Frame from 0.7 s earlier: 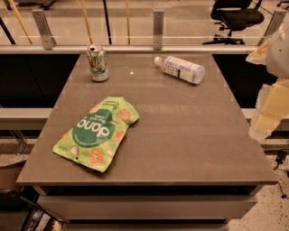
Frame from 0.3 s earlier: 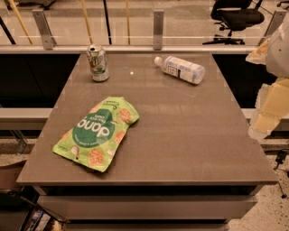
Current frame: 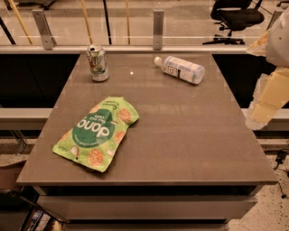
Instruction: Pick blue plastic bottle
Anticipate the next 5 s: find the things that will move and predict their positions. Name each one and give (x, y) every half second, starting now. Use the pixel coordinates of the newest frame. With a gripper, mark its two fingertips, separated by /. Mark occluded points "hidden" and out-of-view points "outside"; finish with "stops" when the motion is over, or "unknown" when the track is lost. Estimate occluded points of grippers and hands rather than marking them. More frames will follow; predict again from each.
robot gripper: (252, 127)/(247, 51) (246, 105)/(248, 39) (236, 87)/(246, 33) (225, 71)/(242, 31) (214, 62)/(232, 31) (205, 61)/(223, 32) (197, 62)/(214, 36) (192, 65)/(207, 40) (188, 69)/(202, 44) (184, 73)/(198, 49) (180, 77)/(193, 53)

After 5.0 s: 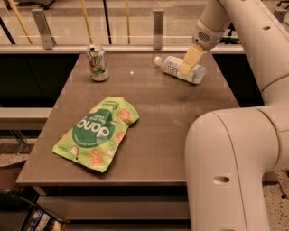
clear blue plastic bottle: (181, 70) (181, 70) (181, 70) (181, 70) (178, 70) (175, 70) (174, 69) (174, 68) (175, 64) (180, 55) (187, 45)
robot gripper: (180, 77)/(193, 53) (178, 76)/(191, 54) (174, 79)/(187, 56) (170, 82)/(183, 60) (170, 81)/(179, 64) (171, 79)/(177, 67) (170, 79)/(176, 67) (170, 77)/(176, 65) (171, 74)/(177, 61) (176, 65)/(182, 52) (182, 55)/(189, 42)

